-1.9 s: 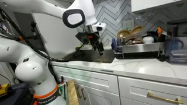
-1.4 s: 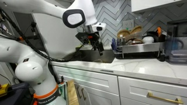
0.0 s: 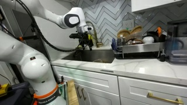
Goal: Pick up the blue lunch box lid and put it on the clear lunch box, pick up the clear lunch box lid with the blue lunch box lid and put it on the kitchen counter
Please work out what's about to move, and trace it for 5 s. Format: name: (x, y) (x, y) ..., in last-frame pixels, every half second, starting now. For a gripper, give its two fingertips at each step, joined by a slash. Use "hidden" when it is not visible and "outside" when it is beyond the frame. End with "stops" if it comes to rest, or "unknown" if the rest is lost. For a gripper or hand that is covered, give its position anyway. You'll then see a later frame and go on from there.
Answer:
blue lunch box lid: (114, 44) (114, 44) (114, 44) (114, 44) (114, 44) (114, 44) (114, 44) (114, 44) (114, 44) (114, 40) (114, 35)
gripper: (91, 51)/(84, 50) (92, 51)/(85, 50) (92, 50)/(85, 49) (98, 37)/(91, 39) (101, 38)/(93, 40) (109, 36)/(102, 38) (114, 36)/(106, 38) (114, 39)/(111, 40) (114, 40)/(114, 40) (114, 36)/(113, 36) (113, 27)/(112, 27)

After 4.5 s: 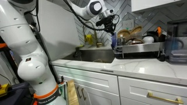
blue lunch box lid: (114, 39) (114, 35) (114, 30) (119, 25) (123, 22) (126, 23) (131, 24) (132, 25) (133, 25) (134, 25) (133, 28)
gripper: (114, 35)/(113, 35) (113, 27)/(112, 27) (113, 27)/(112, 27) (117, 20)/(117, 20) (121, 19)/(121, 19) (123, 19)/(123, 19) (128, 21)/(128, 21) (129, 23)/(129, 23) (129, 23)/(129, 22) (130, 24)/(130, 24) (128, 27)/(128, 26)

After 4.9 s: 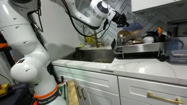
blue lunch box lid: (133, 27) (132, 29) (132, 31) (132, 32) (133, 28) (134, 26) (134, 30) (133, 33) stops
gripper: (128, 26)/(128, 25) (127, 29)/(127, 29) (127, 33)/(127, 32) (127, 33)/(128, 32) (129, 26)/(129, 25) (130, 25)/(130, 25) (129, 30)/(129, 29) (129, 36)/(129, 35) (129, 36)/(129, 35) (130, 37)/(130, 36) (131, 39)/(131, 35)

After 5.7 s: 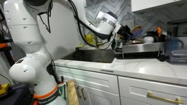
blue lunch box lid: (135, 34) (135, 34) (135, 34) (136, 34) (137, 30) (136, 25) (135, 29) (134, 32) stops
gripper: (132, 39)/(132, 35) (131, 39)/(132, 32) (132, 38)/(133, 36) (133, 36)/(133, 36) (133, 32)/(133, 31) (133, 27)/(133, 26) (130, 33)/(130, 32) (131, 33)/(131, 33) (131, 37)/(131, 34) (130, 39)/(130, 36) (130, 38)/(130, 35)

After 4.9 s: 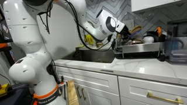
blue lunch box lid: (133, 33) (133, 32) (133, 32) (134, 33) (136, 30) (138, 24) (134, 21) (135, 19) (138, 19) (135, 22) (131, 30)
clear lunch box: (134, 37) (134, 36) (135, 35) (135, 36) (137, 33) (138, 27) (135, 25) (135, 22) (137, 23) (134, 27) (129, 36)
gripper: (130, 39)/(130, 35) (130, 38)/(130, 35) (130, 37)/(130, 34) (131, 36)/(131, 35) (134, 34)/(134, 33) (134, 26)/(134, 25) (129, 24)/(129, 23) (128, 22)/(128, 21) (132, 22)/(132, 21) (128, 25)/(129, 23) (124, 34)/(124, 33)

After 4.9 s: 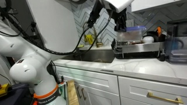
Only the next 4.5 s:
blue lunch box lid: (131, 29) (130, 33) (126, 51) (128, 54) (129, 58) (131, 60) stops
clear lunch box: (130, 35) (129, 39) (125, 56) (126, 60) (128, 63) (129, 66) stops
gripper: (124, 33)/(125, 31) (124, 37)/(124, 35) (121, 54)/(121, 52) (123, 58)/(123, 56) (125, 63)/(125, 61) (126, 64)/(126, 63) (127, 67)/(127, 61) (129, 64)/(128, 52) (130, 47)/(124, 39) (129, 33)/(121, 32)

